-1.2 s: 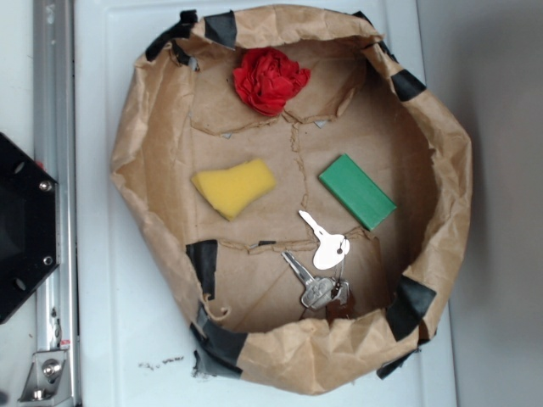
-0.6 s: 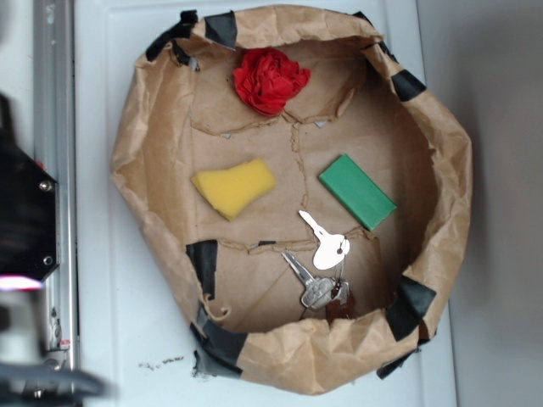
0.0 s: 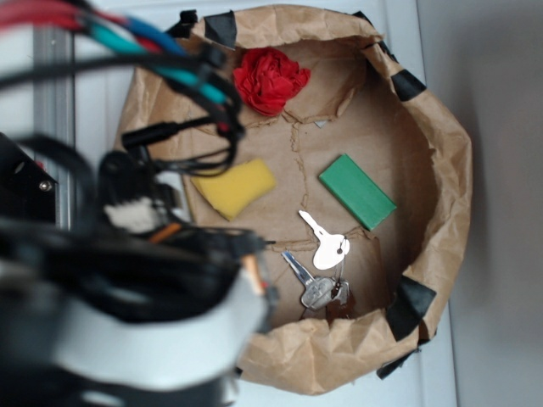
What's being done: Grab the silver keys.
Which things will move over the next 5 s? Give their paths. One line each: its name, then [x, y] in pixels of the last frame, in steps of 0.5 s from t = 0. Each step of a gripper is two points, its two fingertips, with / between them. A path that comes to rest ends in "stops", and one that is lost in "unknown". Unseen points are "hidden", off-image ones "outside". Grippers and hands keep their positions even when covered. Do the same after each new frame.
black robot gripper: [180, 195]/[246, 326] [213, 202]/[281, 314] [258, 170]/[326, 270] [278, 163]/[344, 257] [282, 174]/[345, 264] [286, 184]/[346, 272] [299, 202]/[356, 277] [308, 225]/[362, 290] [311, 239]/[367, 298] [313, 248]/[368, 301] [320, 259]/[356, 295]

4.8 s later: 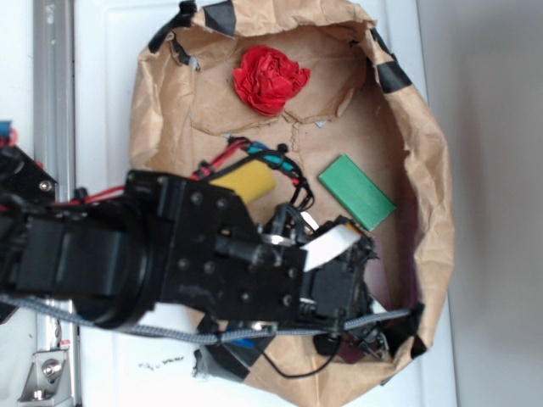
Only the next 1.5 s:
black robot gripper: [316, 254]/[363, 300] [325, 265]/[347, 288] [330, 238]/[342, 252] [332, 164]/[344, 178]

